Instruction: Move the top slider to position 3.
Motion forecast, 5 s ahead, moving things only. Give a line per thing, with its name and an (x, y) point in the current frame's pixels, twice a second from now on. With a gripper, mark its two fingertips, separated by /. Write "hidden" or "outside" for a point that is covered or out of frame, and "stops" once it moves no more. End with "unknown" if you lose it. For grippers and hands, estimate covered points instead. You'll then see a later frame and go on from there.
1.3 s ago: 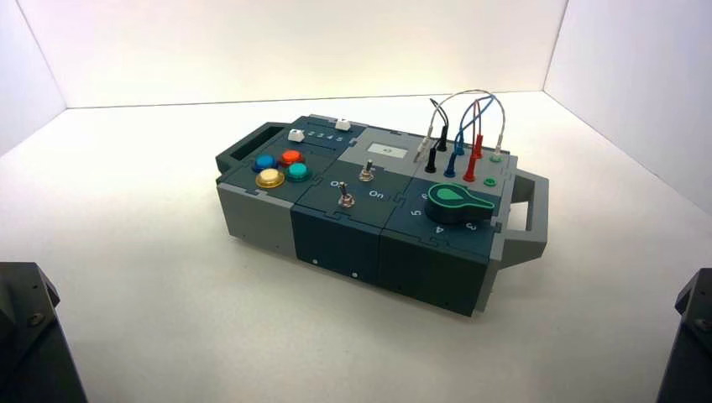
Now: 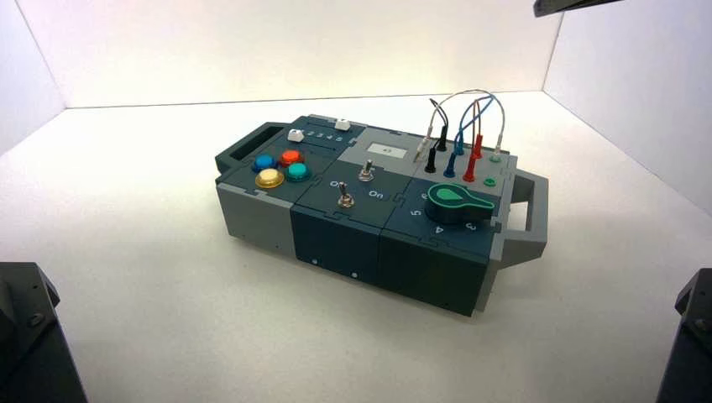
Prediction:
white slider knob: (343, 125) (343, 125) (343, 125) (343, 125) (343, 125) (343, 125) (342, 125) (340, 125) (335, 123) (330, 122) (328, 121)
black robot gripper: (535, 17)/(534, 12) (480, 51)/(478, 46) (418, 97)/(415, 94) (380, 110)/(379, 107) (356, 115)/(355, 112) (357, 120)/(356, 118) (352, 125)/(351, 123) (349, 128)/(348, 126) (344, 128)/(343, 125) stops

